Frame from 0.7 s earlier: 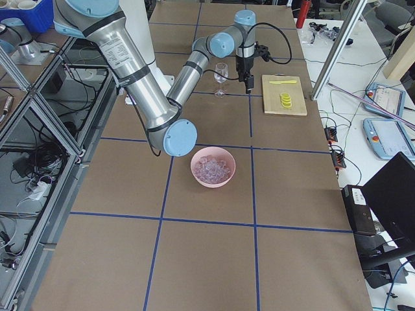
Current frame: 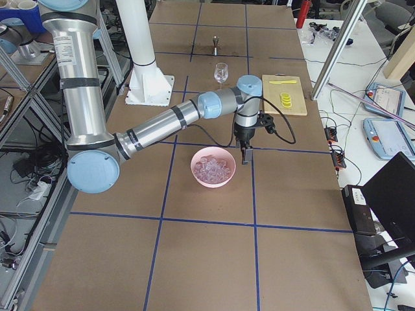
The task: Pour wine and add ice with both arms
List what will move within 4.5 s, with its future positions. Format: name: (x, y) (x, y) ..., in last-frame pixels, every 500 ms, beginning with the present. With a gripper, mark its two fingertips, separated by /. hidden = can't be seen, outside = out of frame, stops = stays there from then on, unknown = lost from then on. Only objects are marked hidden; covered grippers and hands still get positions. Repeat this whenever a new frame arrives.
robot's right gripper: (239, 147)/(245, 162) (230, 175)/(234, 194) (217, 197)/(222, 219) (202, 212)/(204, 235) (202, 214)/(206, 238) (205, 209)/(209, 233) (204, 207)/(207, 230) (199, 212)/(202, 236) (202, 207)/(206, 231) (204, 203)/(209, 226)

